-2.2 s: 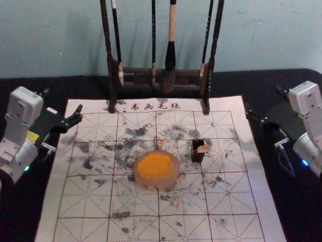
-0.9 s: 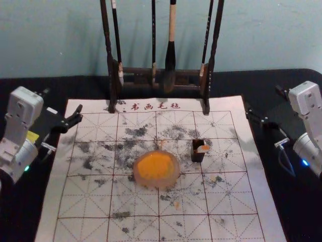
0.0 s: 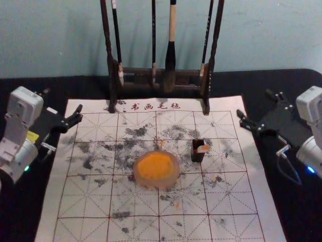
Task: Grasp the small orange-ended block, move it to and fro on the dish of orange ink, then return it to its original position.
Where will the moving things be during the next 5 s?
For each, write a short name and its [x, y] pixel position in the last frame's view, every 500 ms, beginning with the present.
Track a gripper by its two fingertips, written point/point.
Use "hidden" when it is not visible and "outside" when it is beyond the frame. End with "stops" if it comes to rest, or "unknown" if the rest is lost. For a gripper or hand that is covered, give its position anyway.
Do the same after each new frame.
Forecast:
orange ink stick: [201, 151] [201, 151] [201, 151] [201, 151] [201, 151] [201, 151] [201, 151] [201, 151] [201, 149] [202, 147] [204, 133]
robot's right gripper: [238, 111]/[265, 91] [224, 155]/[239, 124] [209, 164]/[220, 132] [199, 161]/[209, 130] [193, 163]/[202, 132] [195, 162]/[204, 131] [195, 160]/[204, 132] [197, 153]/[201, 138] [200, 149]/[201, 143] [200, 144]/[202, 139] [203, 129]/[205, 124]

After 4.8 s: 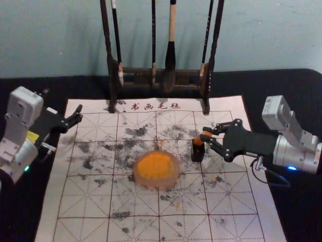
orange ink stick: [203, 138] [207, 125] [195, 128] [183, 135] [171, 143] [158, 150] [159, 150] [160, 151] [160, 156] [160, 162] [157, 164]
robot's right gripper: [202, 134]/[204, 129] [206, 119]/[209, 114] [195, 120]/[197, 116] [173, 141]/[174, 136] [160, 144]/[162, 139] [155, 143]/[157, 138] [155, 143]/[156, 139] [156, 143]/[158, 139] [162, 145]/[164, 141] [163, 154]/[164, 149] [153, 157]/[154, 152]

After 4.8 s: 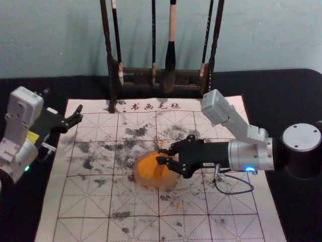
orange ink stick: [160, 165] [151, 162] [152, 153] [162, 149] [167, 153] [166, 161] [158, 162] [153, 158] [156, 152] [161, 150] [165, 150]
robot's right gripper: [157, 157]/[158, 152] [147, 155]/[149, 150] [149, 146]/[151, 141] [158, 142]/[160, 137] [163, 146]/[165, 141] [163, 153]/[165, 149] [155, 156]/[157, 151] [149, 151]/[150, 146] [154, 144]/[156, 140] [160, 141]/[161, 137] [163, 142]/[165, 137]

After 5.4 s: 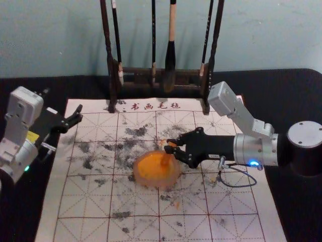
orange ink stick: [168, 154] [169, 158] [162, 160] [154, 162] [152, 157] [154, 152] [158, 150] [168, 139] [181, 123] [197, 125] [205, 134]
robot's right gripper: [166, 146]/[167, 142] [167, 150]/[168, 146] [160, 155]/[162, 150] [151, 155]/[153, 151] [148, 150]/[149, 145] [154, 144]/[155, 139] [158, 142]/[159, 137] [158, 136]/[160, 132] [174, 114]/[176, 110] [201, 116]/[203, 111] [204, 129]/[207, 124]

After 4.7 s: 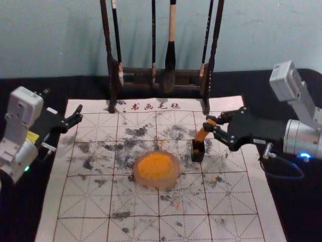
orange ink stick: [205, 131] [205, 137] [204, 136] [204, 136] [204, 138] [204, 141] [203, 143] [200, 144] [200, 146] stops
robot's right gripper: [204, 123]/[207, 118] [203, 129]/[206, 125] [204, 125]/[207, 122] [201, 126]/[204, 122] [202, 130]/[205, 126] [204, 132]/[207, 128] [203, 135]/[206, 132] [197, 137]/[200, 134] [197, 140]/[201, 136] [198, 140]/[202, 136] [194, 143]/[203, 132]

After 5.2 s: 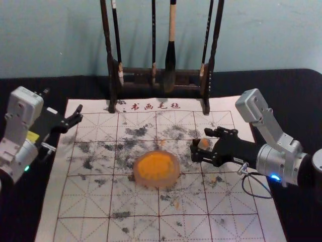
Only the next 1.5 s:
robot's right gripper: [192, 146]/[205, 130] [189, 139]/[209, 117] [219, 109]/[248, 93] [229, 123]/[258, 110]

